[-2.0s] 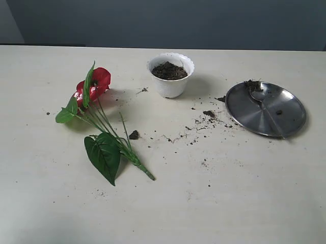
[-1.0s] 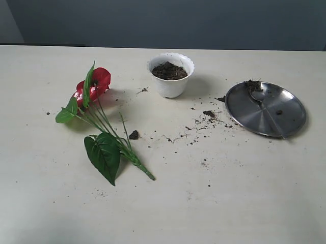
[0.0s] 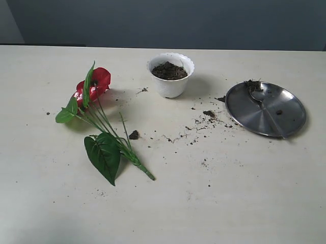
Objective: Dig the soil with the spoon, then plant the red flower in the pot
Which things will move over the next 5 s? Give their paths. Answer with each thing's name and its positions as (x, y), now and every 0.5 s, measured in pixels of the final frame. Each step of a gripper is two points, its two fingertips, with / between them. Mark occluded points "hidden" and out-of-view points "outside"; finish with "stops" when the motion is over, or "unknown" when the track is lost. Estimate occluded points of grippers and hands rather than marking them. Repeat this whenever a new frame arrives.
robot's right gripper: outside outside outside (299, 65)/(299, 65) (281, 76)/(284, 76) (264, 90)/(276, 90) (255, 101)/(267, 100) (255, 107)/(267, 106) stops

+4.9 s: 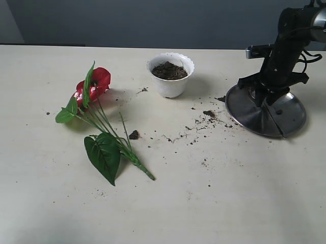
metal spoon: (266, 108) (266, 109) (266, 109) (266, 110) (268, 107) (274, 93) (273, 81) (270, 59) (267, 38) (263, 19) (251, 12)
robot's right gripper: (255, 106)/(267, 105) (255, 110)/(267, 109) (255, 110)/(267, 109) (260, 111)/(262, 111) (263, 111)/(264, 110) (268, 95)/(270, 95) (268, 77)/(270, 77) (254, 58)/(256, 57) (261, 44)/(262, 43) (245, 18)/(246, 16) (243, 7)/(243, 5)

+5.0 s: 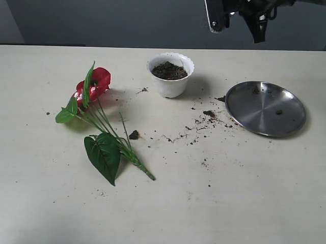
metal spoon: (251, 12) (242, 10) (234, 8) (220, 12) (205, 18) (200, 17) (194, 16) (174, 24) (172, 31) (173, 36) (173, 41)
robot's right gripper: (243, 7)/(243, 5) outside outside (217, 10)/(216, 10) (201, 20)/(200, 19) (193, 13)/(192, 13) (193, 7)/(191, 7) (172, 23)/(170, 23) (168, 27)/(167, 27) (173, 28)/(171, 28) (174, 31)/(173, 31)

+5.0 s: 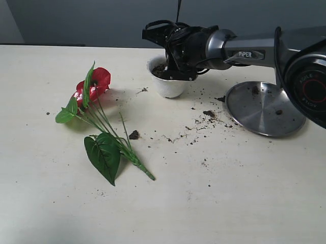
metal spoon: (173, 41) (174, 44) (174, 45) (175, 44) (174, 44) (172, 47) (170, 48) (172, 44) (173, 41) (172, 45) (171, 47)
robot's right gripper: (174, 31)/(173, 31) (176, 37)/(174, 37) (173, 38)/(172, 38) (174, 38)/(173, 37) (172, 38)/(171, 38) (169, 45)/(167, 45) (170, 46)/(169, 46) (170, 37)/(168, 37) (173, 33)/(171, 33) (171, 39)/(170, 39) (170, 41)/(168, 41)

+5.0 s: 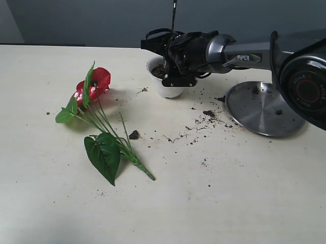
metal spoon: (171, 47) (174, 49) (173, 42) (173, 43) (172, 44) (170, 49) (172, 45) (171, 41) (171, 46) (171, 49) (173, 40)
robot's right gripper: (170, 41)/(168, 41) (173, 45)/(172, 45) (173, 35)/(171, 35) (173, 37)/(171, 37) (171, 40)/(170, 40) (169, 43)/(167, 43) (172, 38)/(170, 38) (169, 32)/(168, 32) (170, 44)/(169, 44) (172, 47)/(171, 47) (170, 34)/(169, 34)

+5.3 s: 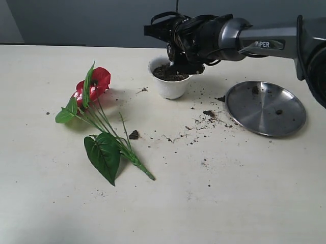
metal spoon: (174, 34) (171, 41) (173, 46) (173, 42) (171, 35) (171, 33) (170, 19) (178, 6) (199, 5) (224, 10) (239, 13)
robot's right gripper: (174, 26)/(172, 26) (170, 39)/(168, 39) (173, 48)/(172, 48) (171, 37)/(170, 37) (171, 32)/(170, 31) (174, 25)/(173, 24) (175, 18)/(173, 17) outside outside outside outside

